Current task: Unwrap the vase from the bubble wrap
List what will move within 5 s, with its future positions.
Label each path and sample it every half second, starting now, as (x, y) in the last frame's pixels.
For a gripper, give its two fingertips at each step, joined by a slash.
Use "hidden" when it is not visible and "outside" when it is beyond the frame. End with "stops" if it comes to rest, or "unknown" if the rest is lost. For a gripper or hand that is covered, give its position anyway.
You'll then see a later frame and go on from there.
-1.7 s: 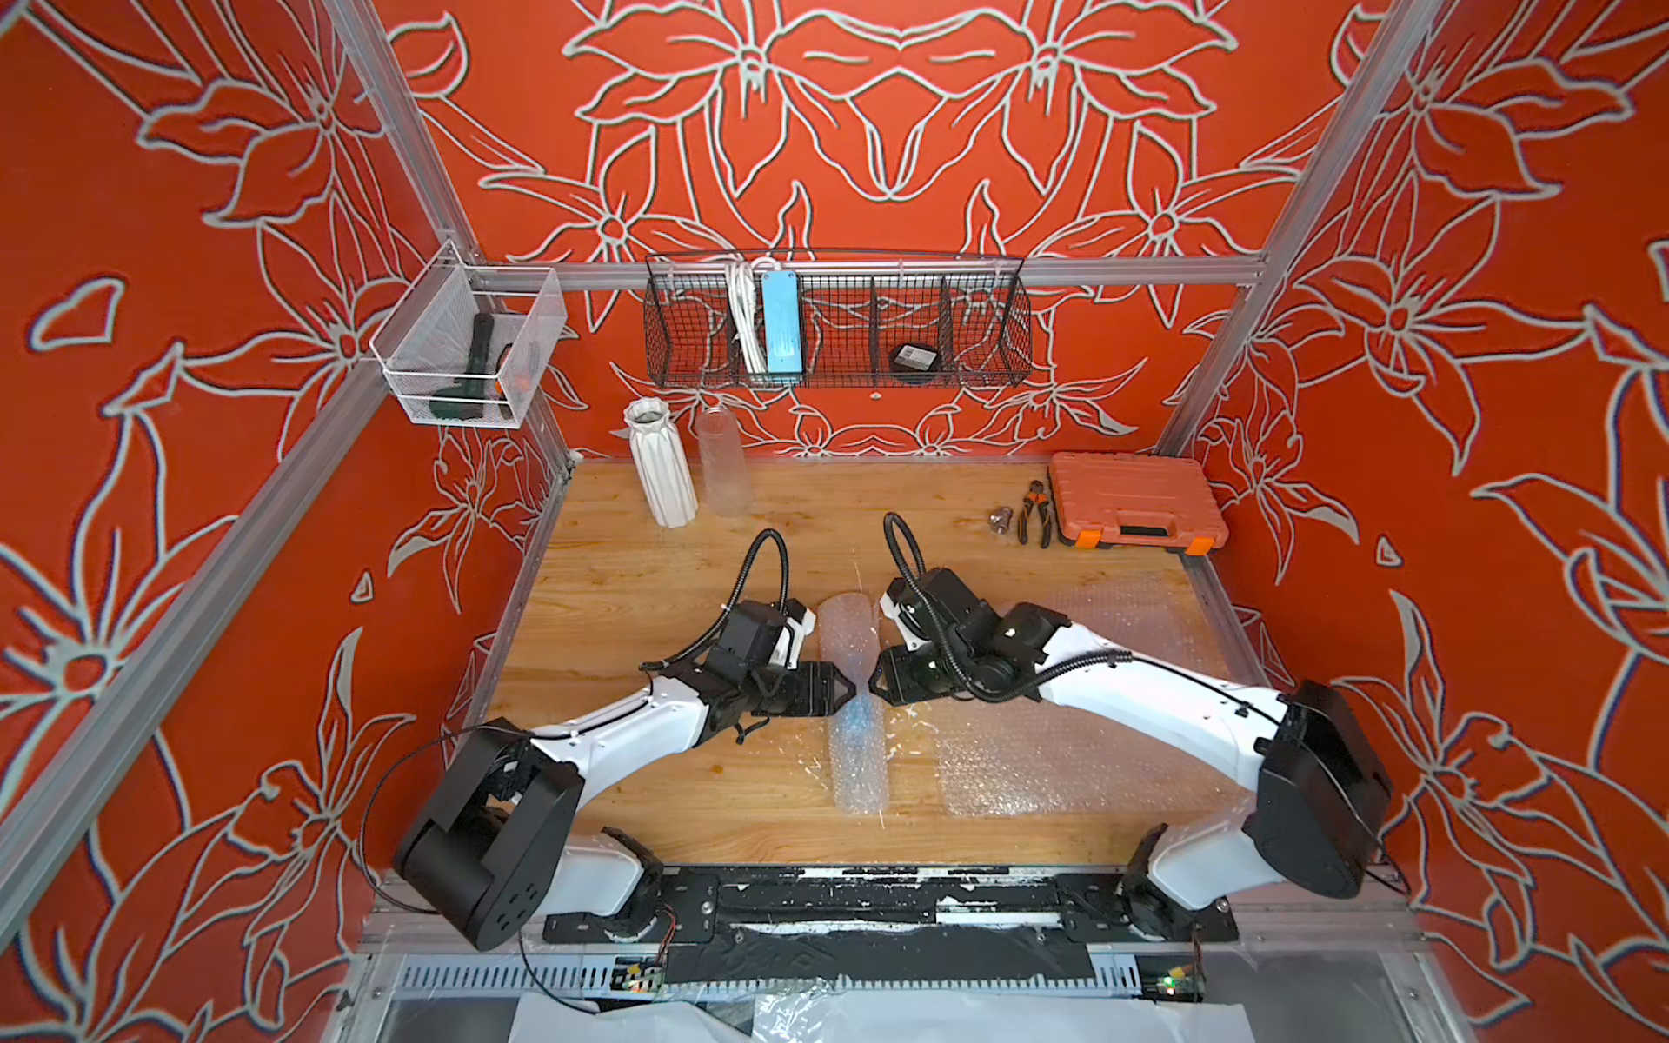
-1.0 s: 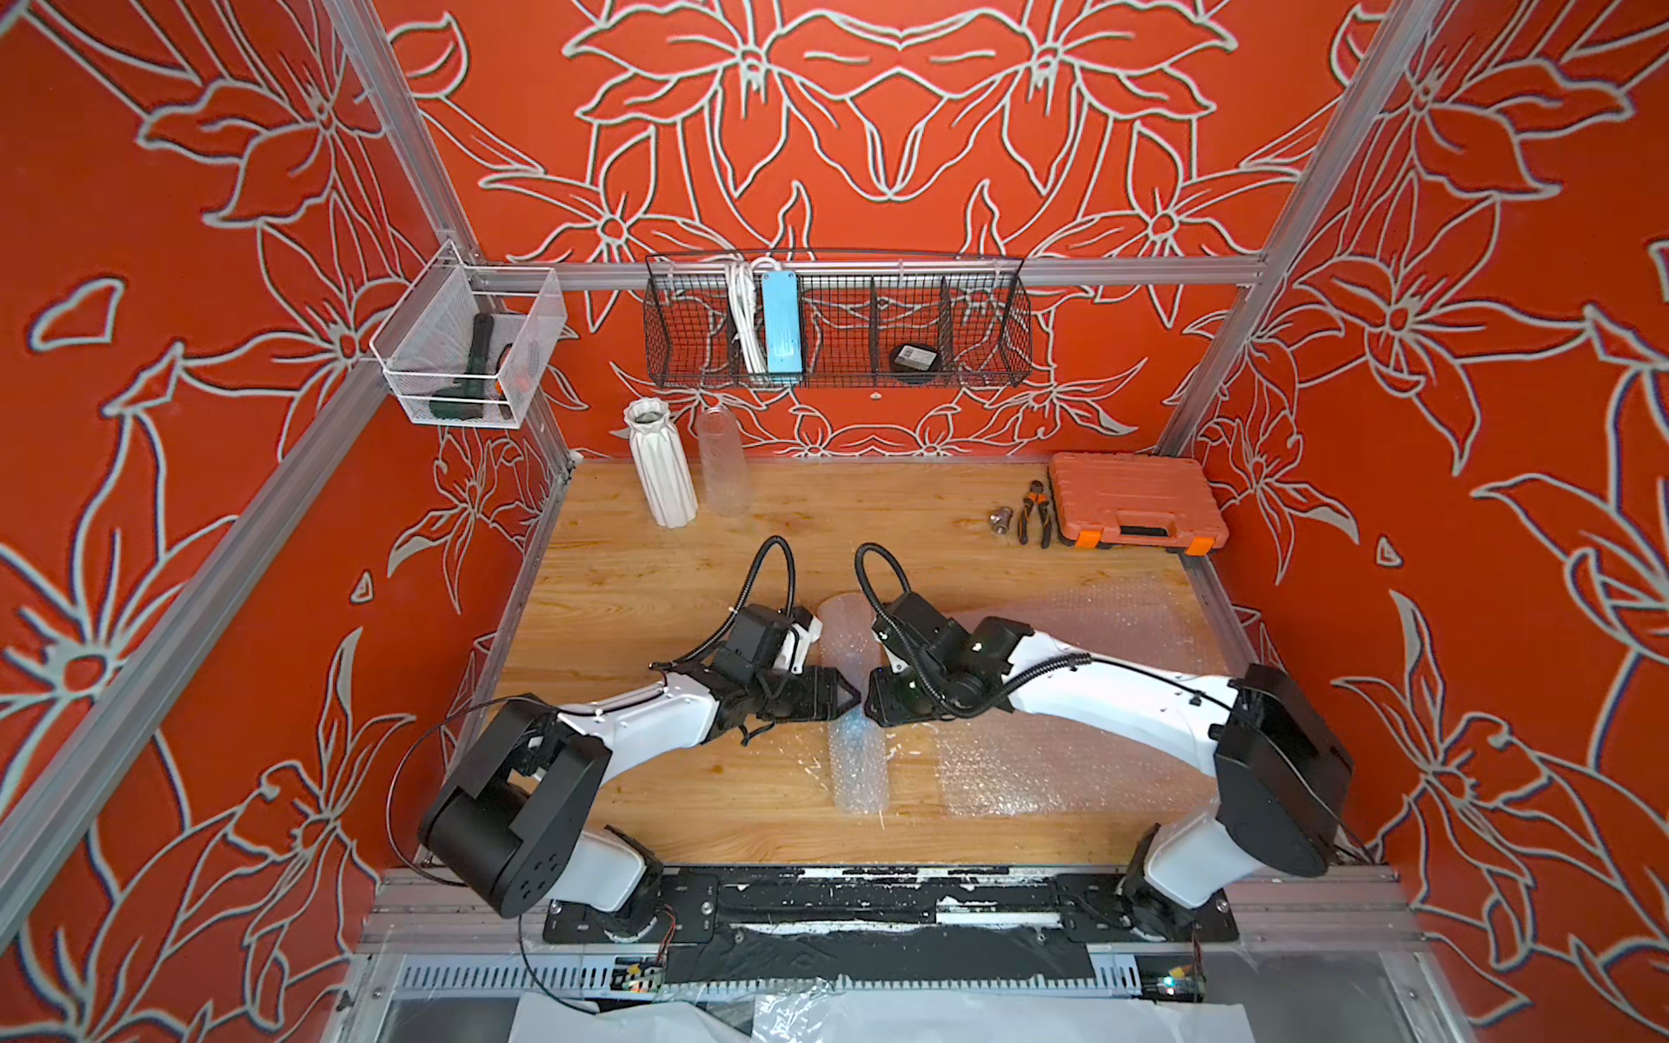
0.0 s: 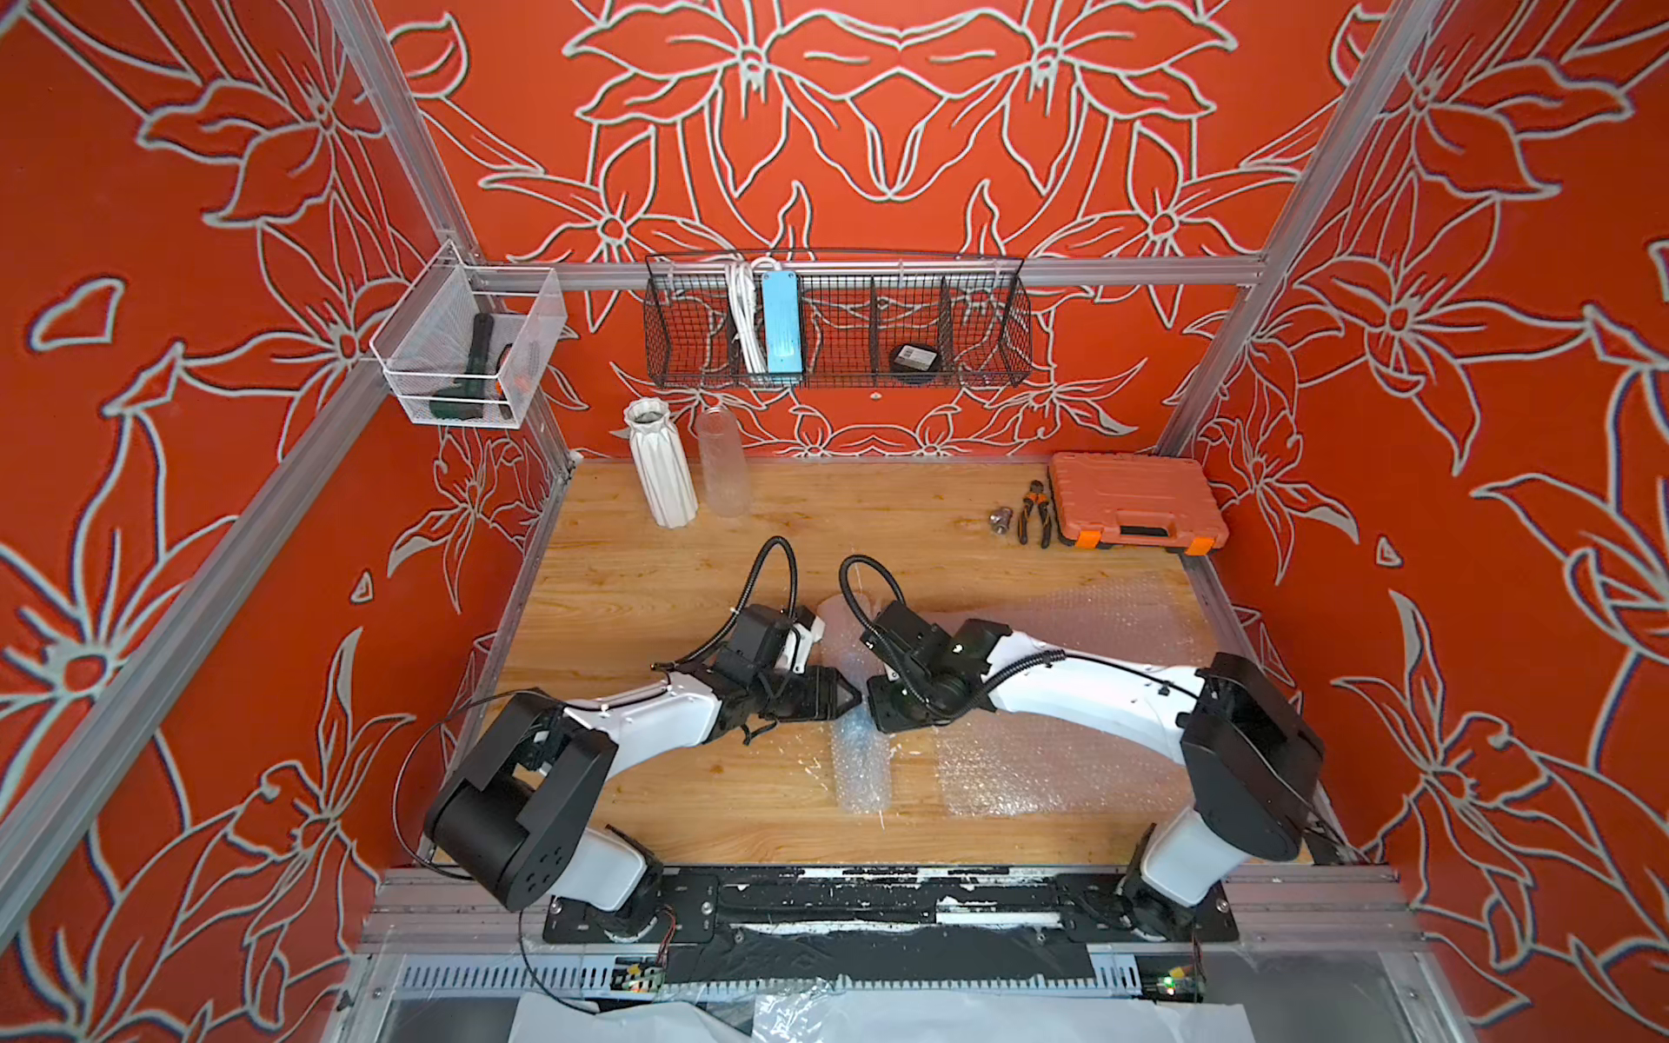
small blue ribbed vase: (858, 709) (858, 709) (858, 709) (858, 709) (856, 709) (855, 709) (855, 709) (855, 708) (848, 697) (829, 685) (807, 678)
robot's left gripper: (829, 701)/(859, 699) (830, 700)/(860, 698) (829, 698)/(859, 696) (827, 694)/(857, 692) (824, 693)/(855, 691) (824, 693)/(855, 692) (824, 693)/(855, 692) (822, 694)/(853, 693) (797, 692)/(834, 692) (794, 683)/(832, 684) (769, 689)/(810, 687)
robot's right gripper: (878, 717)/(891, 715) (879, 718)/(883, 718) (882, 718)/(883, 717) (899, 724)/(901, 723) (895, 718)/(912, 715) (906, 700)/(928, 700) (906, 705)/(925, 706) (899, 705)/(904, 705) (905, 682)/(907, 682) stops

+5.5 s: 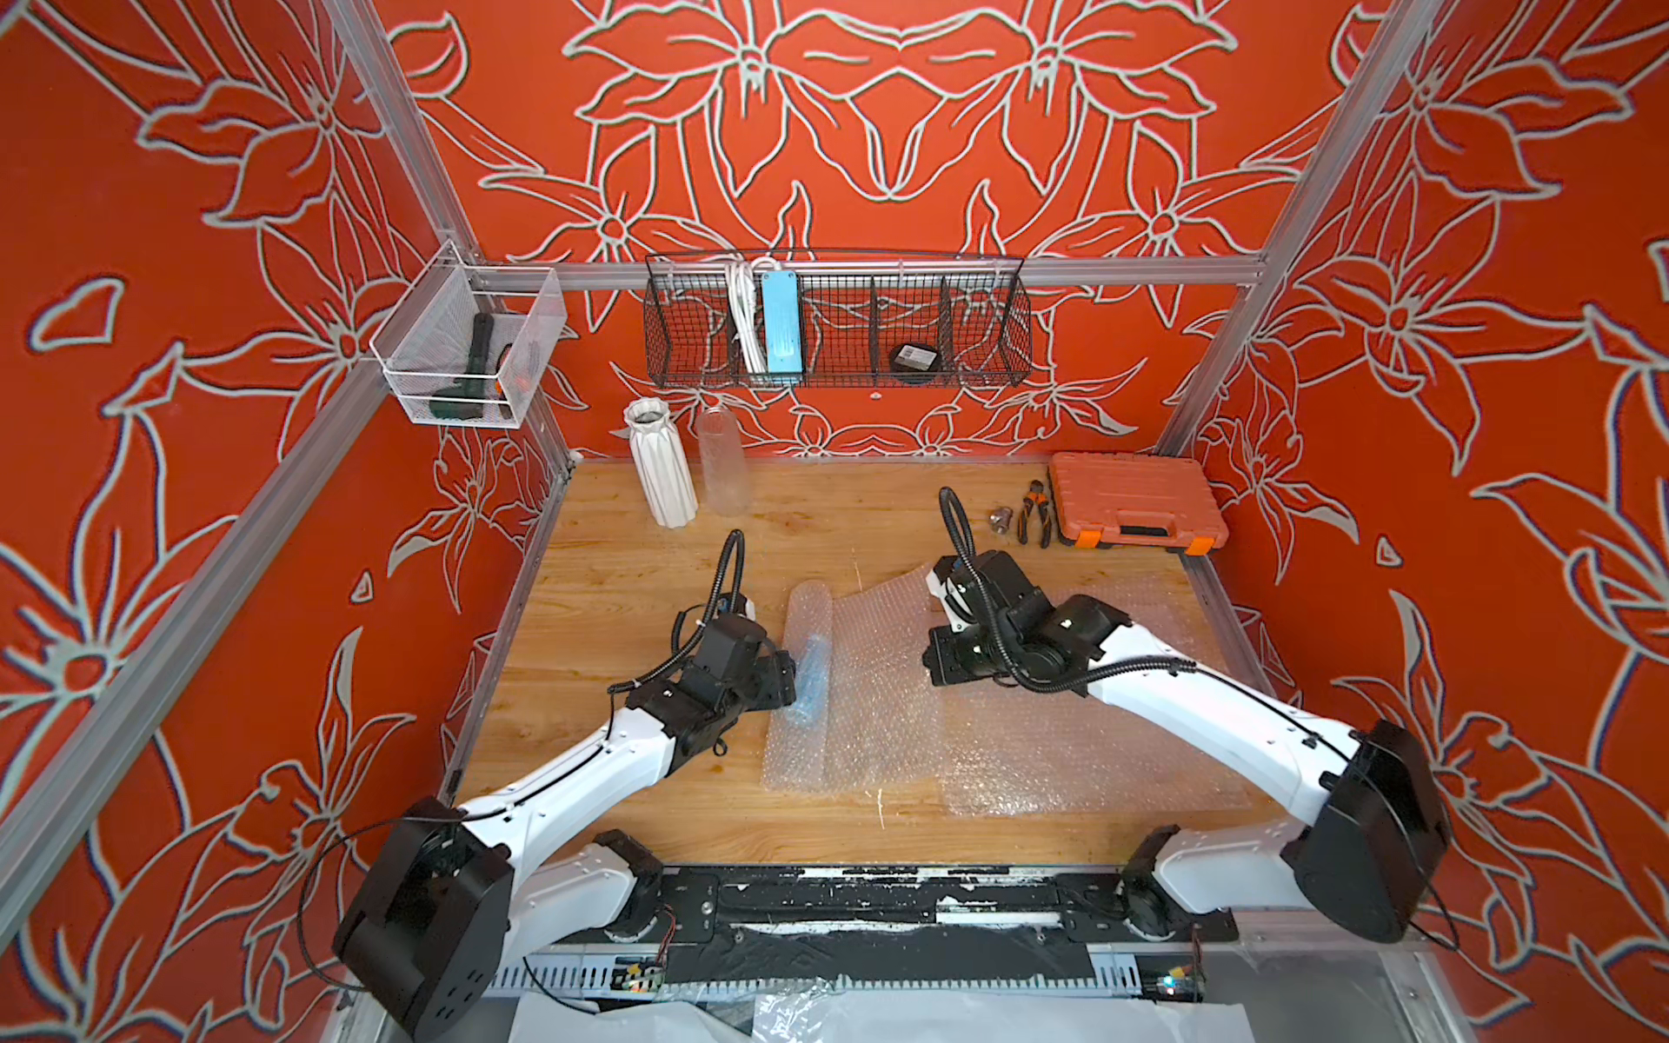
small blue ribbed vase: (808, 681) (808, 683) (804, 680) (801, 677) (801, 675) (798, 675) (798, 675) (805, 668) (817, 654) (829, 641) (845, 644)
robot's left gripper: (746, 670)/(792, 665) (787, 659)/(830, 660) (785, 673)/(828, 678) (756, 661)/(801, 662) (722, 639)/(772, 634) (776, 659)/(823, 668) (784, 671)/(827, 683) (788, 673)/(821, 682) (795, 644)/(828, 651) (822, 642)/(850, 654) (840, 640)/(863, 661)
robot's right gripper: (925, 659)/(927, 659) (928, 660)/(929, 660) (927, 660)/(928, 660) (947, 655)/(948, 655) (949, 657)/(950, 656) (948, 658)/(949, 658) (948, 658)/(949, 658) (951, 656)/(953, 656) (954, 662)/(982, 658) (944, 669)/(971, 665) (904, 655)/(936, 644)

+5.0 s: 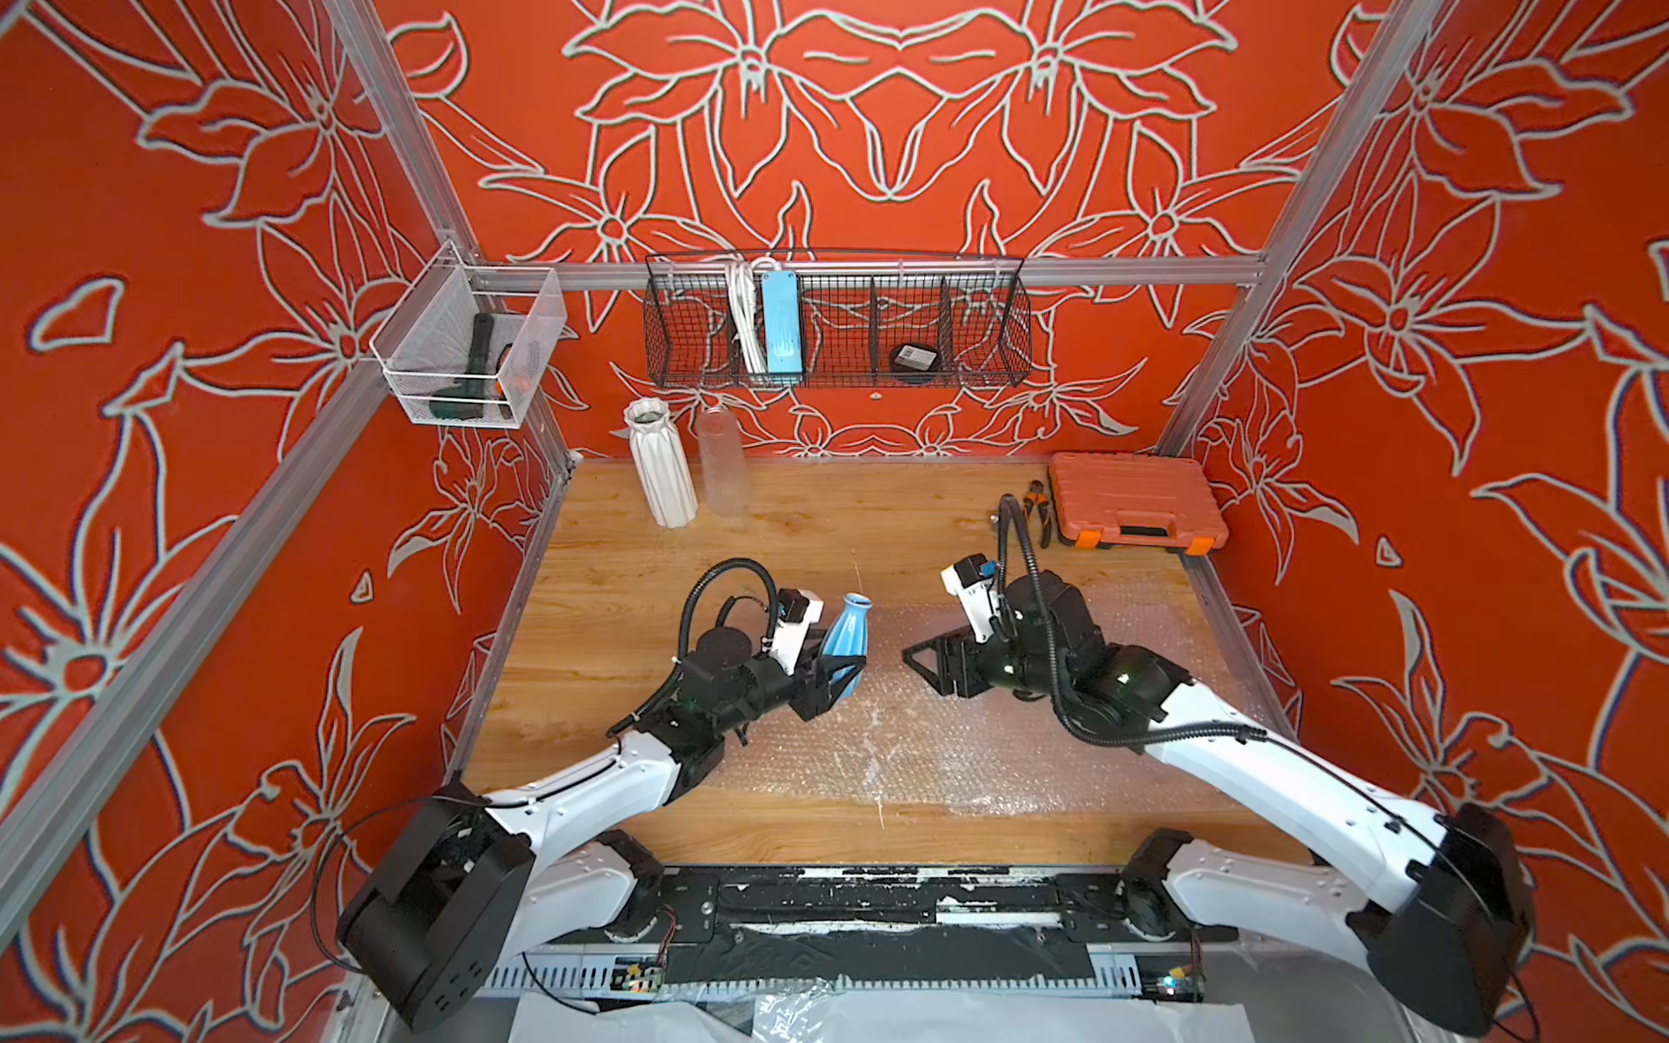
small blue ribbed vase: (845, 644) (861, 649) (868, 654) (868, 658) (860, 647) (840, 609) (820, 571) (793, 526) (781, 498) (767, 483) (743, 471)
robot's left gripper: (840, 640)/(863, 661) (860, 642)/(878, 670) (870, 645)/(887, 672) (872, 641)/(890, 667) (885, 631)/(904, 657) (887, 635)/(905, 660) (834, 573)/(862, 587) (788, 513)/(819, 521) (775, 482)/(804, 487) (771, 477)/(798, 483) (759, 452)/(784, 465)
robot's right gripper: (904, 655)/(936, 644) (873, 638)/(900, 622) (854, 628)/(870, 616) (856, 619)/(869, 609) (850, 629)/(864, 619) (854, 634)/(871, 622) (901, 609)/(944, 587) (923, 621)/(971, 601) (928, 622)/(976, 601) stops

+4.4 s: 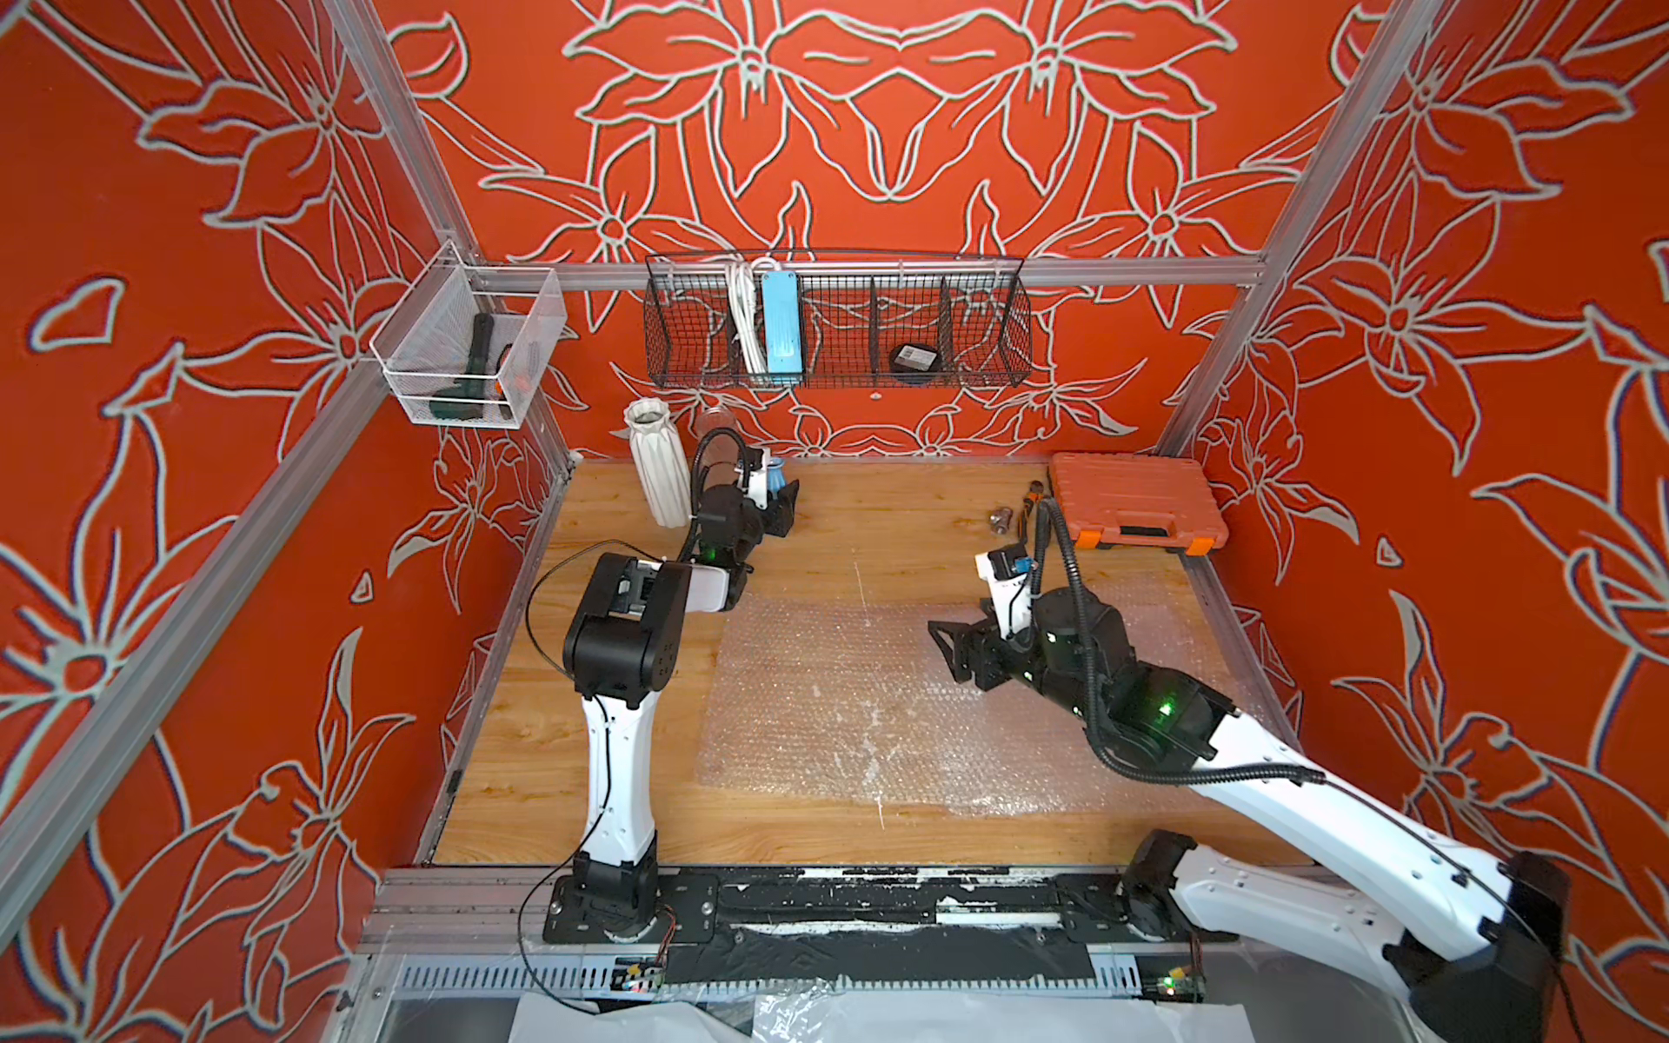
small blue ribbed vase: (772, 485) (747, 474) (729, 477) (732, 495) (722, 506) (712, 519) (703, 530) stops
robot's left gripper: (771, 475)/(799, 481) (768, 457)/(794, 469) (725, 463)/(746, 477) (736, 490)/(756, 507) (728, 494)/(748, 511) (712, 505)/(733, 520) (707, 500)/(732, 519) (696, 499)/(726, 520) (683, 497)/(721, 520) (676, 493)/(716, 516) (634, 479)/(694, 493)
robot's right gripper: (930, 625)/(978, 605) (932, 628)/(981, 608) (933, 626)/(983, 606) (929, 629)/(979, 609) (931, 629)/(981, 609) (932, 626)/(982, 606) (934, 624)/(984, 605) (935, 626)/(986, 606) (941, 624)/(992, 604) (951, 624)/(1002, 605) (993, 627)/(1052, 616)

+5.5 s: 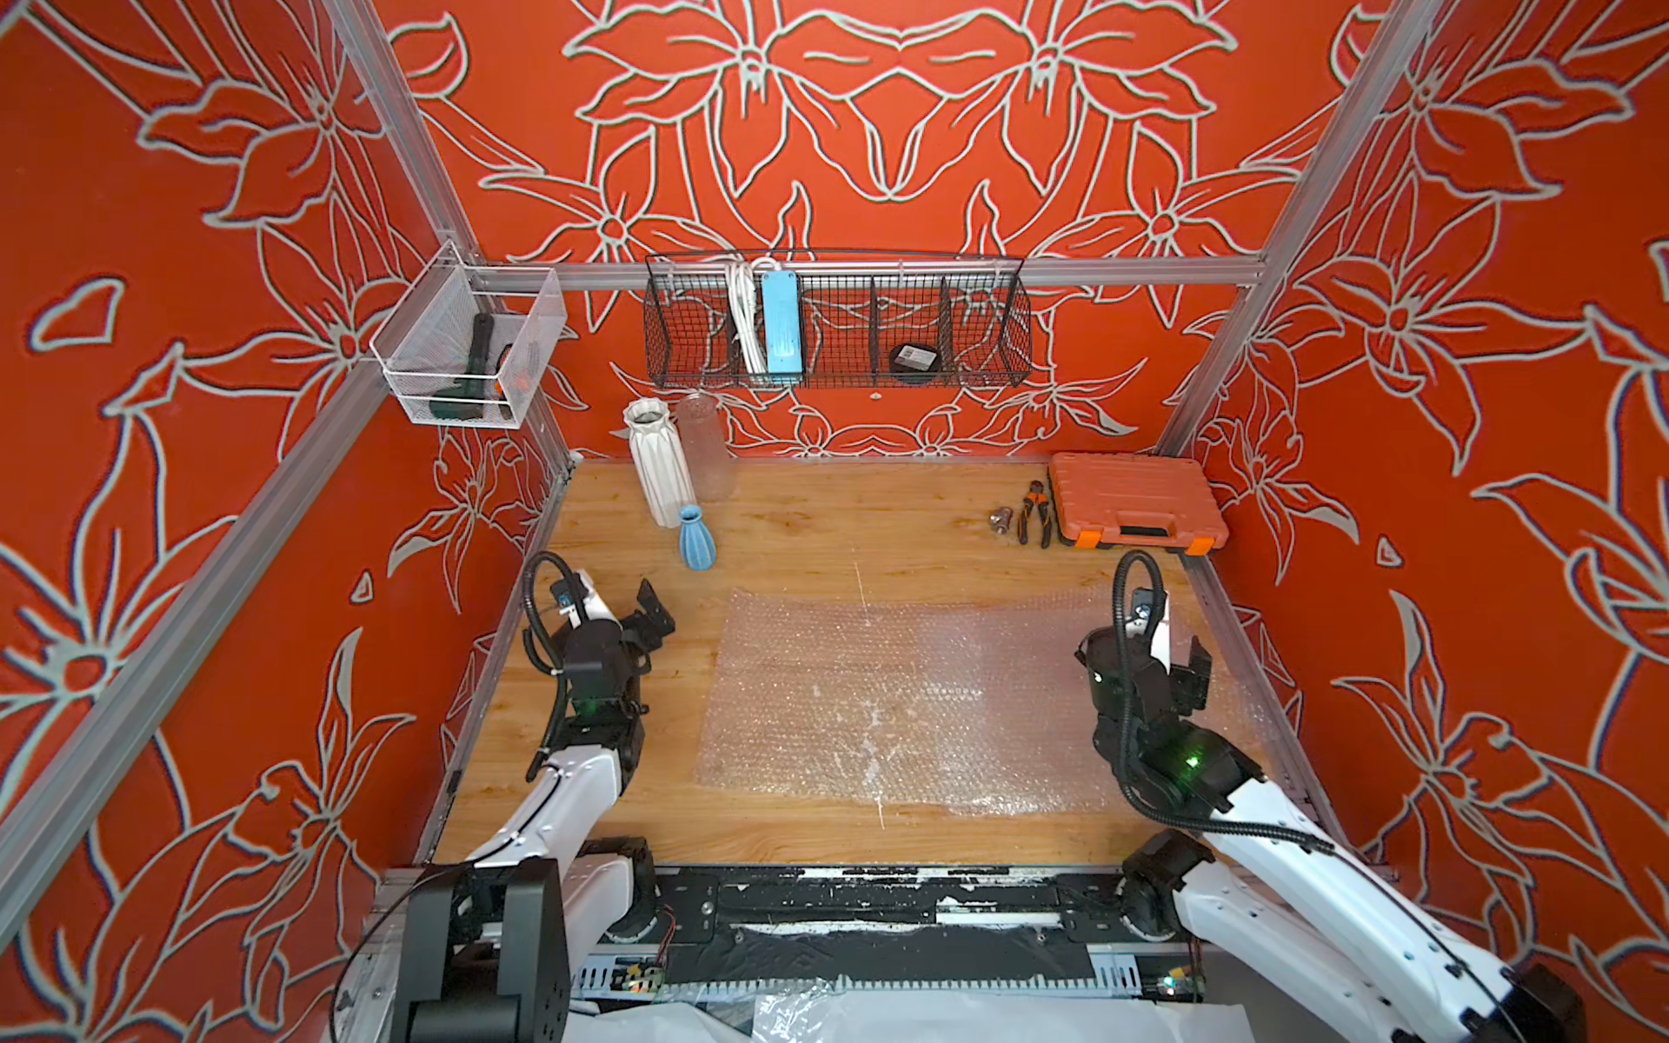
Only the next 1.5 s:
robot's left gripper: (586, 608)/(646, 580) (620, 640)/(681, 624) (649, 623)/(709, 623) (660, 617)/(720, 620)
robot's right gripper: (1123, 625)/(1192, 638) (1135, 629)/(1201, 646) (1118, 616)/(1182, 631) (1081, 617)/(1144, 624)

